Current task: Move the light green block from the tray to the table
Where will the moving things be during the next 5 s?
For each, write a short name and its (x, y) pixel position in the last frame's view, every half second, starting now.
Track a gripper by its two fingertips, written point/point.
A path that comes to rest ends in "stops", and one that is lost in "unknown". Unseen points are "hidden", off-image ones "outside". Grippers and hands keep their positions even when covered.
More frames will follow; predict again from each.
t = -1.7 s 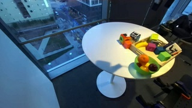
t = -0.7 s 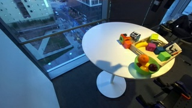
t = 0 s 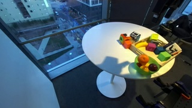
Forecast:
gripper: (167, 18)/(155, 23) (174, 27)/(162, 33) (183, 37)/(170, 41) (185, 39)/(172, 41) (186, 39)/(172, 41) (186, 40)/(172, 43) (187, 45)/(173, 48) (185, 50)/(172, 52) (181, 52)/(169, 54) (176, 53)/(164, 54) (171, 52)/(160, 54)

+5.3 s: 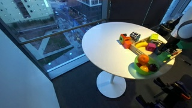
light green block: (164, 56) (164, 56) (165, 55) (160, 51) (156, 46) (148, 45) (141, 47) (131, 53) stops
gripper: (170, 53)/(159, 54) (169, 54)/(159, 55) (168, 53)/(162, 54) (168, 48)/(161, 48) (160, 43)/(153, 44) (151, 42)/(145, 43) (144, 44)/(138, 46) (147, 44)/(136, 47) (153, 43)/(141, 47) (161, 40)/(149, 44) (174, 36)/(162, 40)

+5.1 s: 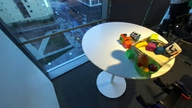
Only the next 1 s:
gripper: (179, 33)/(166, 38) (188, 24)/(175, 28) outside/(182, 18)

